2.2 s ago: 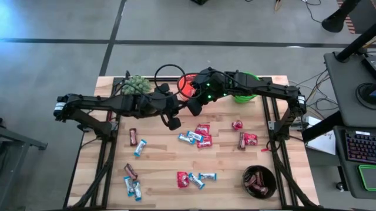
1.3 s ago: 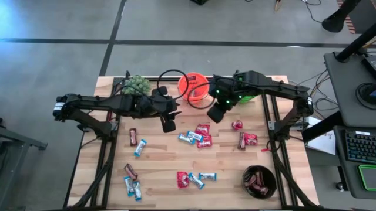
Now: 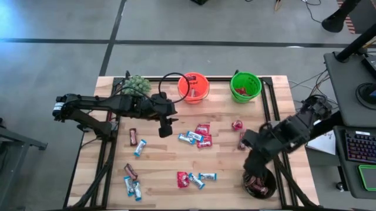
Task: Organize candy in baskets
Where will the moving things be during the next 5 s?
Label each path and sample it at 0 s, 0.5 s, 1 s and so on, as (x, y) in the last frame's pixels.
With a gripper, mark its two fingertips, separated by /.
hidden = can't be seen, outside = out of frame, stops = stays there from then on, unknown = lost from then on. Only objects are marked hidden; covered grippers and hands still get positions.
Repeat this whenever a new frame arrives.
robot's left gripper: (177, 113)/(178, 119) (177, 119)/(179, 124) (177, 122)/(179, 127) (177, 123)/(178, 128) (177, 124)/(178, 129) (171, 123)/(172, 129) (162, 122)/(162, 128) (158, 119)/(157, 125) (156, 115)/(156, 121) stops
robot's right gripper: (249, 159)/(249, 159) (263, 173)/(263, 173) (270, 178)/(271, 177) (269, 180)/(271, 174) (254, 168)/(256, 162) (232, 144)/(234, 139) (212, 126)/(214, 120) (203, 122)/(205, 115) (201, 122)/(203, 116) (201, 126)/(203, 120) (201, 129)/(202, 123)

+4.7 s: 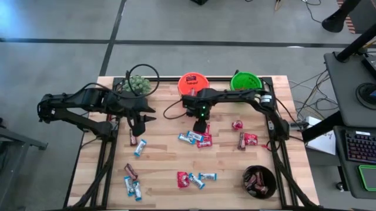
red candy packet: (202, 130) (203, 130) (204, 130) (206, 127) (209, 117) (215, 99) (222, 84) (227, 78) (232, 73) (237, 70) (240, 80)
robot's left gripper: (156, 112)/(156, 118) (156, 112)/(156, 118) (156, 113)/(156, 118) (156, 113)/(156, 118) (155, 103)/(157, 108) (150, 87)/(153, 92) (148, 80)/(151, 84) (151, 82)/(155, 85) (146, 79)/(150, 82) (149, 78)/(154, 80) (154, 78)/(157, 81)
robot's right gripper: (201, 128)/(202, 122) (201, 129)/(202, 124) (203, 129)/(204, 126) (206, 125)/(206, 125) (207, 114)/(207, 114) (215, 94)/(215, 94) (223, 80)/(223, 80) (230, 72)/(230, 71) (233, 66)/(233, 66) (237, 67)/(237, 66) (245, 74)/(245, 74)

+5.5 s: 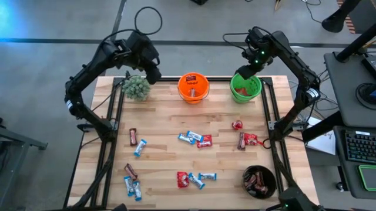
robot's left gripper: (156, 65)/(158, 70) (151, 70)/(154, 75) (149, 75)/(151, 80) (151, 79)/(153, 84) (144, 95)/(146, 100) (139, 112)/(140, 118) (138, 121)/(138, 126) (135, 126)/(136, 132) (127, 131)/(129, 137) (137, 134)/(138, 140) (140, 135)/(141, 140)
robot's right gripper: (247, 76)/(250, 74) (246, 76)/(251, 74) (241, 78)/(245, 76) (237, 79)/(241, 77) (233, 85)/(236, 83) (227, 96)/(231, 93) (224, 109)/(227, 106) (224, 120)/(227, 116) (225, 123)/(227, 119) (229, 129)/(232, 124) (220, 134)/(224, 130)

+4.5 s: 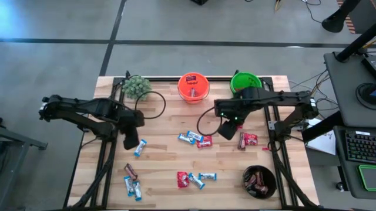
robot's right gripper: (229, 129)/(232, 124) (220, 134)/(224, 130) (212, 138)/(215, 134) (209, 140)/(212, 136) (206, 141)/(207, 136) (204, 143)/(205, 138) (207, 145)/(207, 140) stops

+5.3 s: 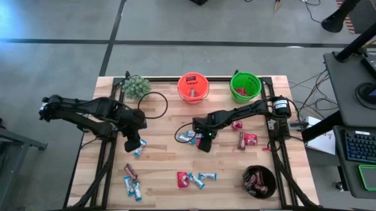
robot's right gripper: (209, 146)/(210, 144) (211, 145)/(212, 145) (209, 141)/(209, 141) (208, 140)/(208, 140) (208, 141)/(208, 141) (208, 140)/(208, 140) (205, 142)/(206, 139) (204, 141)/(207, 135) (206, 143)/(208, 139) (208, 142)/(208, 142) (207, 139)/(207, 138)

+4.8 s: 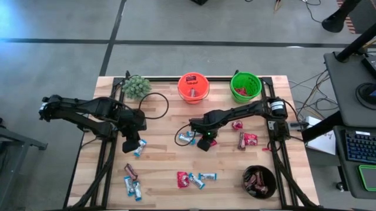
red candy packet: (208, 141) (209, 141) (207, 138) (203, 131) (199, 124) (196, 120) (196, 119) (195, 118) (195, 117) (194, 118) (193, 115)
robot's left gripper: (140, 141)/(140, 146) (140, 141)/(140, 146) (148, 140)/(148, 146) (165, 122)/(166, 129) (180, 115)/(183, 121) (188, 116)/(191, 121) (196, 115)/(198, 121) (192, 117)/(194, 122) (195, 120)/(195, 122) (195, 124)/(195, 124) (194, 123)/(194, 123)
robot's right gripper: (208, 139)/(208, 139) (208, 139)/(208, 139) (207, 137)/(207, 137) (202, 130)/(202, 130) (196, 119)/(196, 119) (196, 118)/(196, 118) (196, 119)/(196, 119) (196, 119)/(196, 119) (196, 119)/(196, 119) (195, 117)/(195, 117) (197, 115)/(198, 113)

